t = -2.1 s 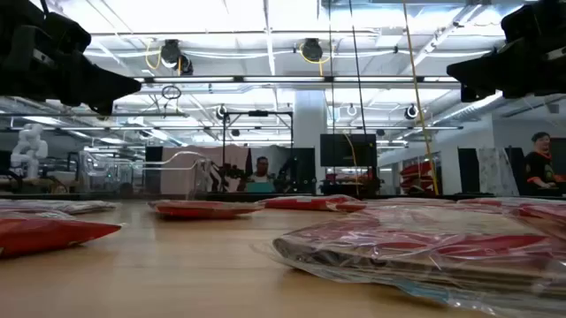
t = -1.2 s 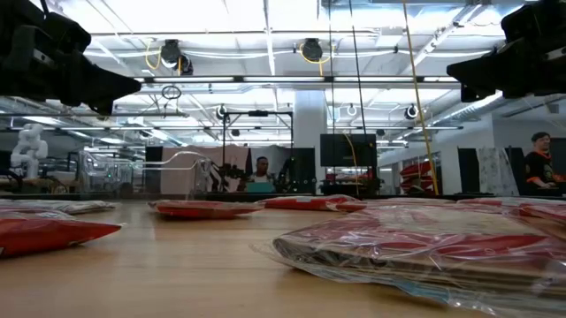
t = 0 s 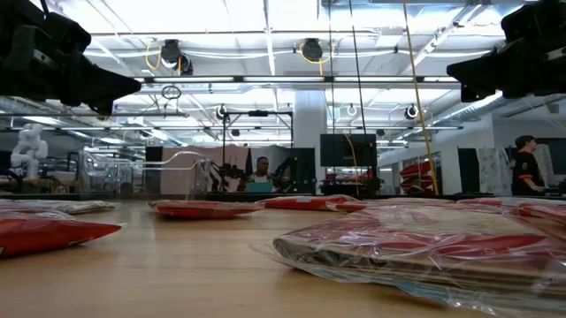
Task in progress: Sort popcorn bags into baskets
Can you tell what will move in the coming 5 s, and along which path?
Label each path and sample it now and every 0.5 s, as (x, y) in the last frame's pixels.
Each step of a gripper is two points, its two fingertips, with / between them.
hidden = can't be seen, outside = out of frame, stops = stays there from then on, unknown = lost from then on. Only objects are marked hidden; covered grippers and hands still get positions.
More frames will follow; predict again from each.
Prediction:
robot's left gripper: (140, 88)/(138, 86) (140, 88)/(138, 86) (140, 88)/(138, 86) (140, 88)/(138, 86) (140, 88)/(138, 86) (140, 88)/(138, 86) (140, 88)/(138, 86) (140, 87)/(139, 86) (142, 65)/(140, 63) (140, 4)/(138, 0) outside

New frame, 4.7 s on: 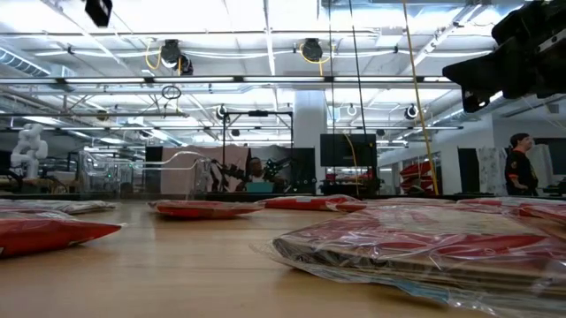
red popcorn bag: (206, 209) (206, 209) (206, 209) (206, 209) (206, 209) (206, 209) (206, 209) (206, 209) (218, 206) (237, 198) (251, 194)
robot's left gripper: outside outside (176, 14)/(175, 11) (183, 16)/(182, 13) (196, 17)/(195, 14) (175, 99)/(172, 95) (162, 165)/(152, 173) (158, 197)/(143, 214) (164, 212)/(156, 218) (188, 206)/(188, 206) (203, 170)/(203, 170)
robot's right gripper: (448, 85)/(448, 85) (441, 90)/(441, 90) (431, 90)/(431, 90) outside (380, 11)/(380, 11) (354, 77)/(354, 77) (341, 102)/(341, 102) (345, 121)/(345, 121) (343, 118)/(343, 118) (340, 110)/(340, 110) (337, 95)/(337, 95)

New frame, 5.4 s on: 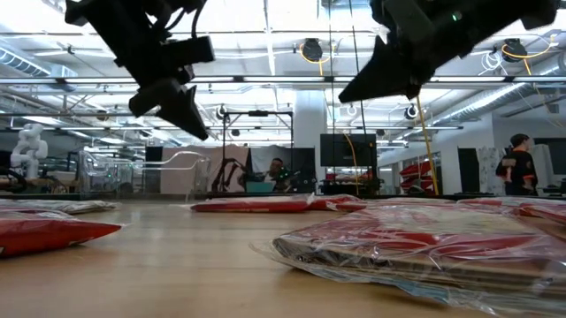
red popcorn bag: (252, 204) (252, 204) (255, 203) (262, 203) (259, 200) (255, 179) (263, 142) (290, 85) (311, 43) (295, 18) hidden
red popcorn bag: (378, 207) (378, 207) (378, 207) (378, 207) (357, 207) stops
robot's left gripper: (208, 140)/(208, 140) (207, 170)/(207, 173) (207, 208)/(207, 210) (209, 213)/(209, 215) (208, 209)/(208, 211) (211, 122)/(211, 121) (204, 98)/(202, 97) (203, 88)/(201, 87) (204, 32)/(205, 21) outside outside
robot's right gripper: (340, 101)/(340, 101) (318, 155)/(320, 152) (317, 203)/(310, 187) (316, 214)/(303, 198) (291, 205)/(288, 200) (285, 181)/(285, 181) (286, 110)/(286, 110) (323, 50)/(323, 50) (349, 18)/(349, 18) outside outside

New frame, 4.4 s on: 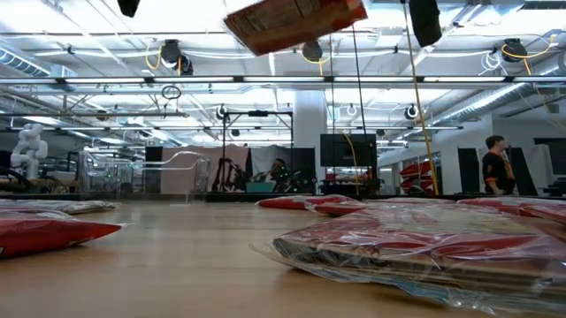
red popcorn bag: (295, 18) hidden hidden hidden hidden hidden hidden (212, 4) (203, 28) (195, 58) (174, 73)
robot's left gripper: outside outside outside outside outside outside outside outside outside (181, 40)/(183, 39) (158, 52)/(159, 51)
robot's right gripper: outside outside outside outside outside outside outside (307, 21)/(317, 20) (358, 26)/(351, 46) (371, 39)/(367, 62) (393, 46)/(385, 73)

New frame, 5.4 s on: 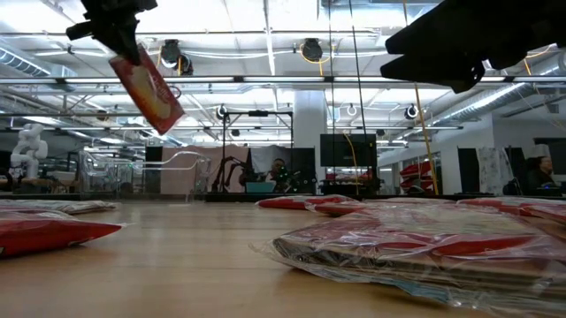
red popcorn bag: (147, 90) (138, 101) (135, 112) (145, 127) (156, 139) (164, 145) (171, 149) (176, 155) (173, 162) stops
robot's left gripper: (137, 66)/(139, 65) (130, 71)/(132, 71) (133, 91)/(135, 91) (148, 98)/(150, 98) (152, 115)/(154, 115) (161, 122)/(163, 121) (168, 123)/(170, 122) (170, 129)/(172, 129) (168, 134)/(172, 133) (163, 136)/(169, 136) (170, 135)/(171, 135)
robot's right gripper: (388, 49)/(384, 74) (388, 48)/(384, 73) (388, 48)/(383, 73) (388, 48)/(383, 71) (393, 37)/(386, 63) stops

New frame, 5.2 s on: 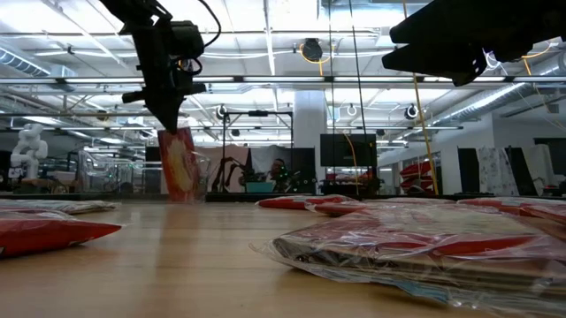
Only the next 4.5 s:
red popcorn bag: (180, 164) (189, 161) (190, 162) (191, 164) (187, 171) (174, 186) (164, 198) stops
clear plastic basket: (145, 176) (151, 176) (157, 176) (162, 176) stops
robot's left gripper: (173, 133)/(174, 132) (182, 127)/(183, 127) (189, 126)/(189, 126) (190, 123)/(191, 122) (175, 134)/(182, 133) (180, 123)/(187, 122) (233, 93)/(237, 91) (260, 53)/(262, 49) (258, 40)/(259, 33) (257, 65)/(258, 59)
robot's right gripper: (392, 37)/(386, 64) (392, 38)/(385, 64) (391, 38)/(385, 65) (390, 45)/(385, 68) (387, 46)/(383, 69) (381, 52)/(379, 73) (366, 82)/(369, 94) (352, 105)/(358, 108) (364, 116)/(369, 117) (353, 161)/(352, 153)

